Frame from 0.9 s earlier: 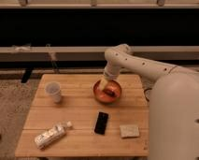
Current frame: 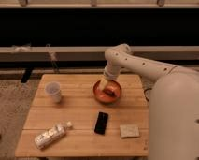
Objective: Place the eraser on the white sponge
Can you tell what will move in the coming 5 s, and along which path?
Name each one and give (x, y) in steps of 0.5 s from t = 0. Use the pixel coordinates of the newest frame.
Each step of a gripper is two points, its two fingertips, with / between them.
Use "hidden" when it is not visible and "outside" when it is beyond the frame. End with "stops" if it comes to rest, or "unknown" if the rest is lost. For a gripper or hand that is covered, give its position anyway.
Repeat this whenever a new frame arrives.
black eraser: (101, 123) (101, 123) (101, 123) (101, 123) (101, 123) (101, 123) (101, 123) (104, 124) (101, 125) (106, 124) (107, 124)
robot's right gripper: (100, 90)/(113, 79) (100, 90)/(113, 79) (100, 90)/(113, 79) (101, 95)/(114, 84) (99, 111)/(115, 99) (92, 123)/(109, 112) (88, 127)/(105, 117) (90, 127)/(107, 118) (92, 125)/(109, 119) (100, 123)/(104, 121) (105, 120)/(106, 120)

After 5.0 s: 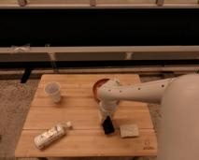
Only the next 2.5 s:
black eraser: (107, 124) (120, 123) (125, 125) (127, 126) (129, 126) (131, 126)
white sponge: (129, 131) (129, 131) (129, 131) (130, 131) (132, 131) (133, 131)
robot's right gripper: (105, 120)/(106, 120) (120, 118)/(121, 118) (120, 121)/(127, 118) (118, 125)/(135, 119) (123, 124)/(141, 118) (124, 124)/(142, 118)

